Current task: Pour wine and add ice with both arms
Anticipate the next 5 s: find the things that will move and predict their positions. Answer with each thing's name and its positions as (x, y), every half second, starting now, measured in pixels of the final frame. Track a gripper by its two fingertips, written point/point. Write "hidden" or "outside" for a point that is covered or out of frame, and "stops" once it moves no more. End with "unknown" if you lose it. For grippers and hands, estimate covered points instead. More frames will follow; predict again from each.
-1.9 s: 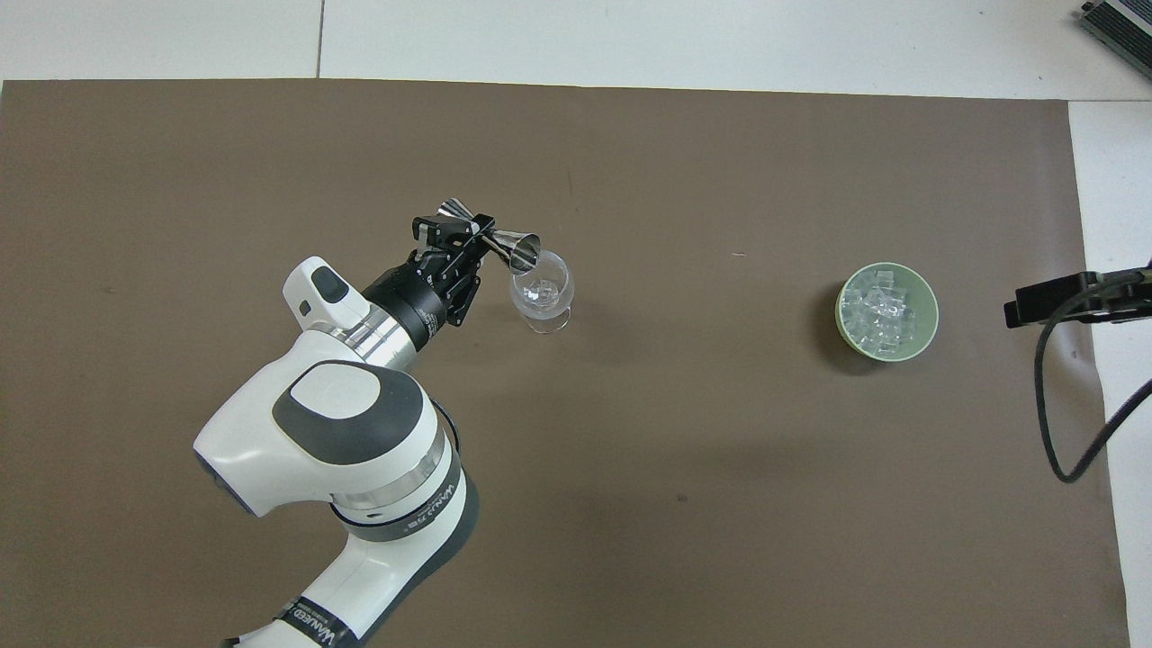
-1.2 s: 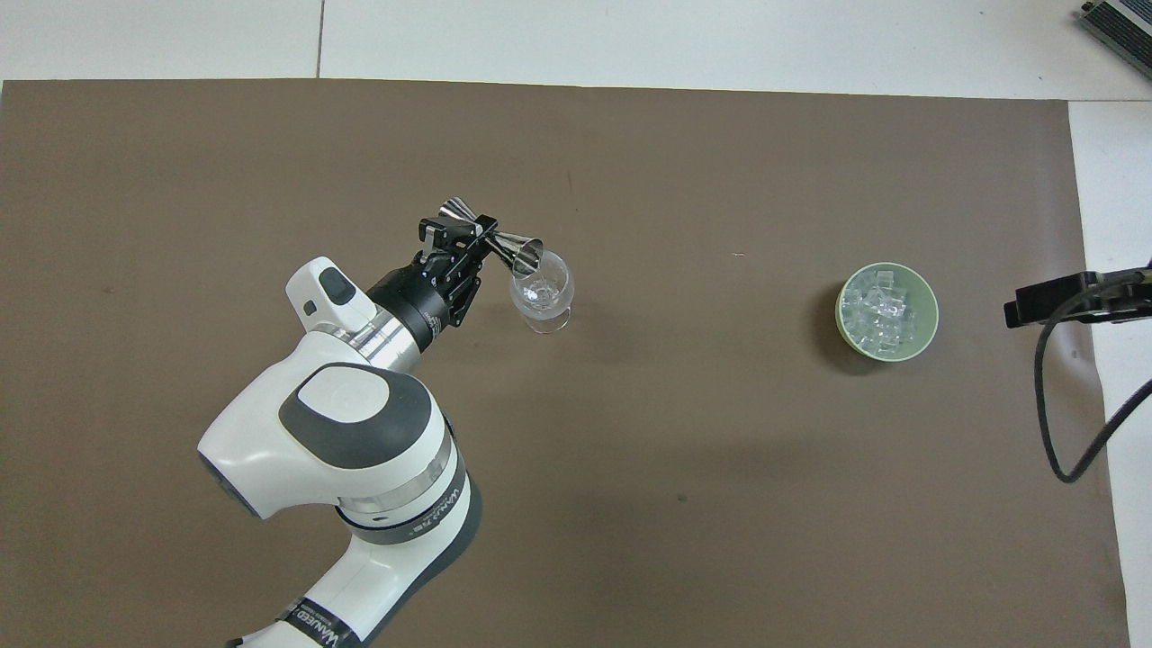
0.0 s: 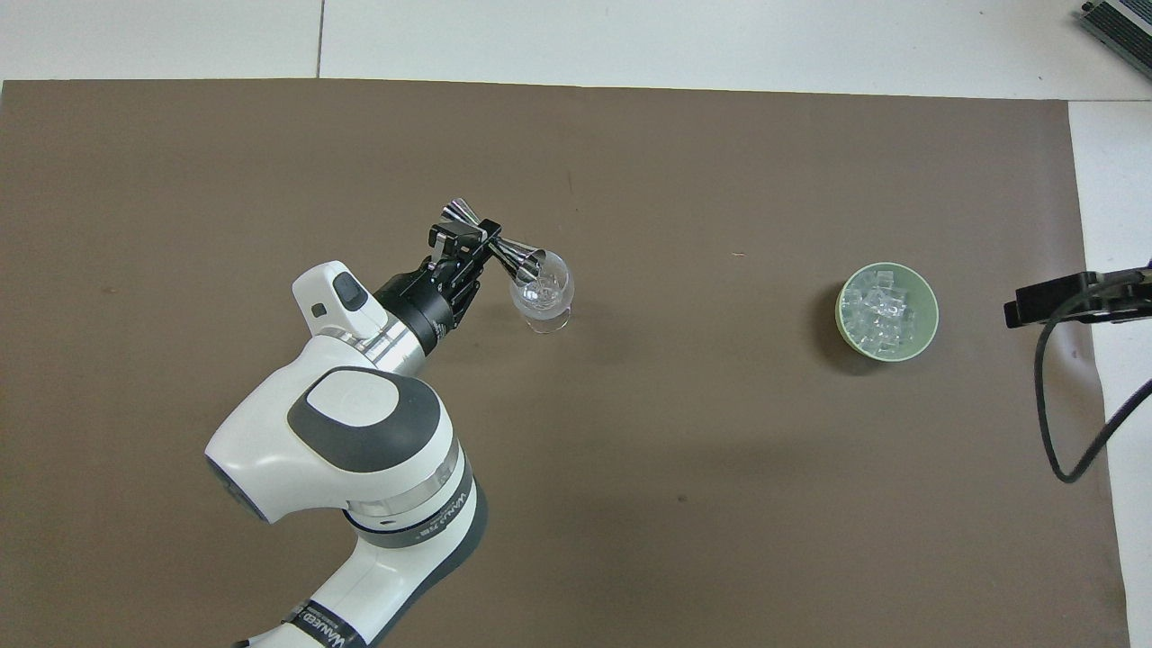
steel double-ended jigger: (495, 239) (494, 236) (492, 233) (491, 232) (492, 232) (494, 230) (493, 224) (490, 220) (499, 218) (471, 208) (381, 183)
robot's left gripper: (490, 221)/(490, 235) (491, 218)/(490, 232) (491, 214)/(489, 227) (489, 214)/(487, 227) (495, 213)/(492, 226) (495, 210)/(491, 223) (491, 204)/(486, 216) (498, 201)/(492, 212) (503, 201)/(496, 212) (478, 190)/(473, 203) (376, 157)/(379, 172)

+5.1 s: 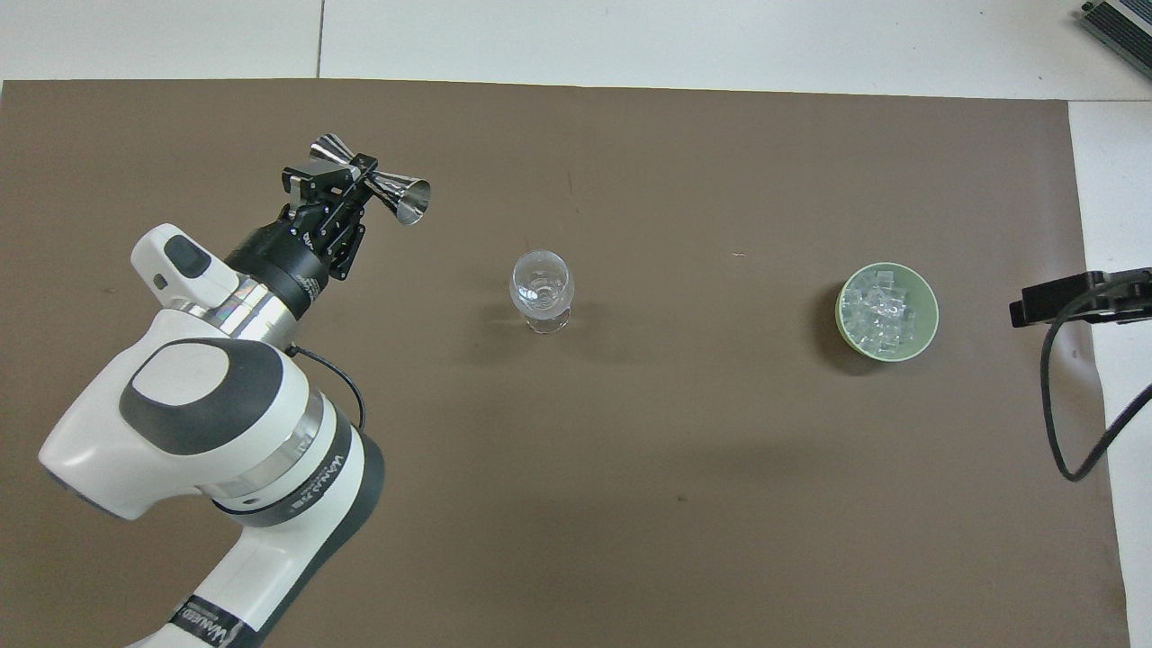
steel double-ended jigger: (371, 180) (205, 193) (124, 212) (106, 220) (105, 237) (111, 245) (121, 244) stops
robot's left gripper: (363, 156)/(367, 171) (205, 170)/(222, 185) (122, 199)/(143, 211) (102, 219)/(121, 228) (106, 240)/(122, 247) (116, 235)/(132, 242) (127, 238)/(141, 244) stops
robot's right gripper: (1120, 310)/(1022, 313) (1048, 287)/(961, 292) (973, 282)/(904, 312) (934, 281)/(878, 320) (917, 277)/(871, 318) (902, 291)/(869, 321) (900, 293)/(871, 319) (907, 294)/(877, 320) (908, 295)/(878, 320) (905, 296)/(881, 316) (900, 299)/(884, 313)

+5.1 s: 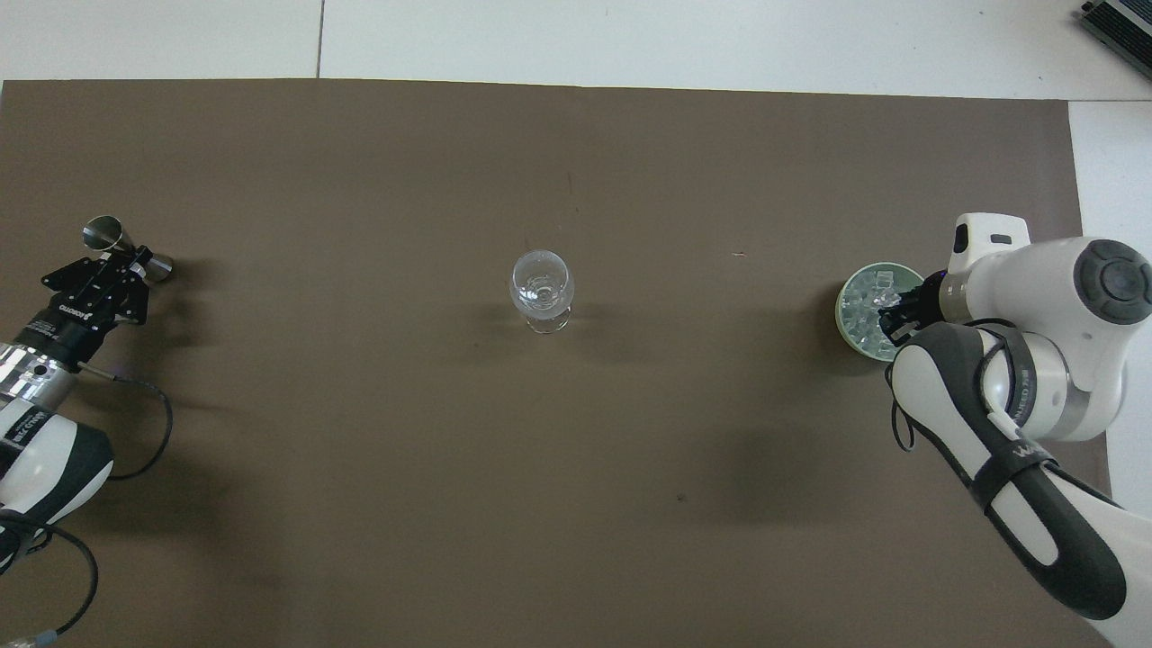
clear ice cube: (887, 317) (894, 309) (877, 289) (843, 270) (729, 257) (631, 254) (571, 255) (550, 256) (542, 250) (535, 250) (535, 275)
robot's left gripper: (129, 242)/(143, 247) (131, 243)/(144, 247) (131, 243)/(145, 248) (124, 241)/(150, 251) (108, 239)/(158, 258) (92, 237)/(151, 259) (78, 226)/(139, 249) (67, 217)/(131, 239) (77, 188)/(146, 229) (93, 149)/(144, 221) (107, 164)/(97, 242)
robot's right gripper: (899, 299)/(885, 312) (904, 295)/(890, 307) (905, 288)/(888, 297) (838, 277)/(818, 283) (735, 274)/(713, 274) (619, 273)/(598, 268) (575, 273)/(554, 267) (559, 275)/(538, 270) (544, 268)/(524, 262) (543, 267)/(521, 261) (556, 270)/(511, 258)

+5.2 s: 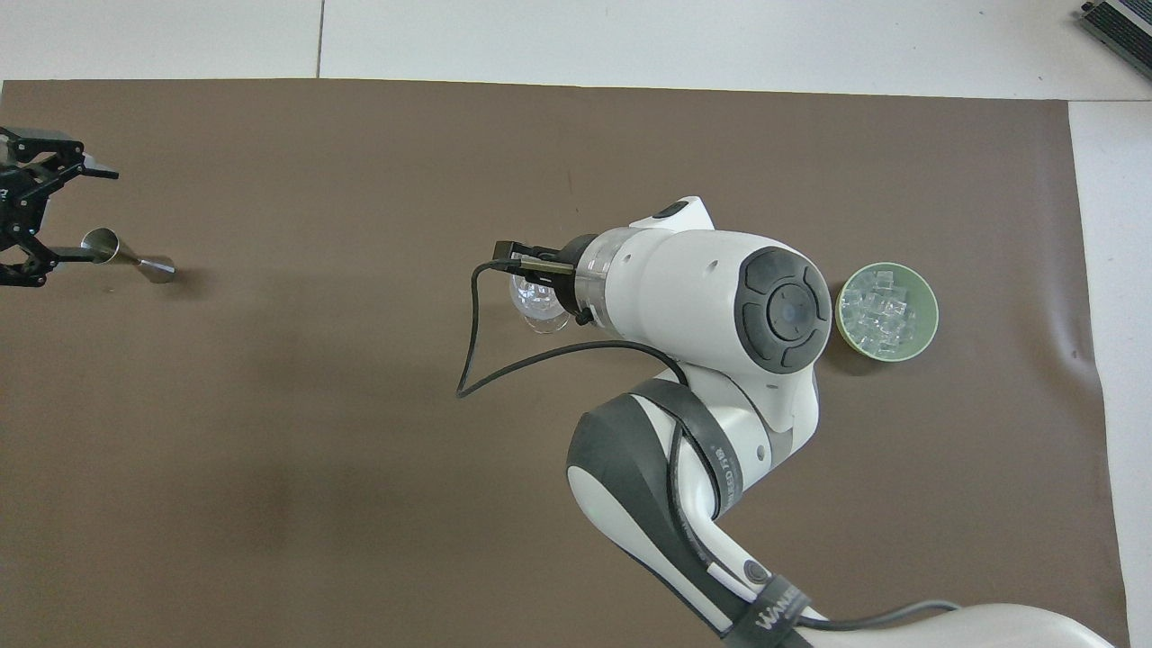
robot's left gripper: (112, 186)/(75, 256) (129, 264)/(43, 301) (114, 269)/(18, 304) (98, 264)/outside (123, 269)/(21, 299) (133, 277)/(31, 306) (144, 280)/(43, 307) (134, 287)/(32, 300) (138, 290)/(37, 298) stops
robot's right gripper: (562, 270)/(508, 256) (621, 251)/(545, 239) (759, 229)/(679, 215) (872, 234)/(785, 216) (992, 242)/(896, 225) (1109, 274)/(1004, 259) outside/(1049, 284) outside/(1056, 294) (1130, 321)/(1030, 304) stops

